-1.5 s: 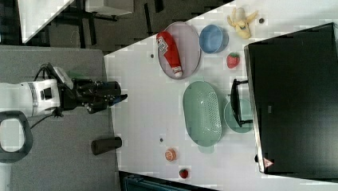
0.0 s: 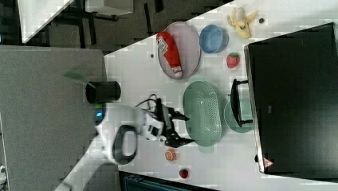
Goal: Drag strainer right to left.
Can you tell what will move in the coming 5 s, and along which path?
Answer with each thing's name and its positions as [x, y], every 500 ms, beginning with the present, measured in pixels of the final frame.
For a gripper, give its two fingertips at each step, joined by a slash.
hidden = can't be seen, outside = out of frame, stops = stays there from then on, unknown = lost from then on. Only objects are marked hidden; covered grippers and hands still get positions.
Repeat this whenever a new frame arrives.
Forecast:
green oval strainer: [203, 114] [200, 114] [198, 114] [189, 117] [176, 122] [164, 126] [158, 126] [152, 126] [146, 125] [142, 124] [139, 123]
black robot gripper: [189, 119]/[194, 141] [192, 114]/[197, 135] [195, 109]/[199, 130] [188, 108]/[192, 129] [176, 111]/[179, 132] [164, 114]/[167, 134] [158, 115]/[160, 134] [153, 116]/[154, 134] [143, 113]/[144, 131] [141, 115]/[142, 131] [134, 114]/[136, 130]

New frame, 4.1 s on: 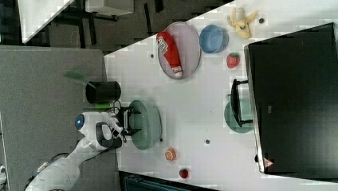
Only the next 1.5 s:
black robot gripper: [142, 113]/[142, 130] [141, 116]/[142, 132] [130, 112]/[132, 128] [103, 99]/[108, 114]

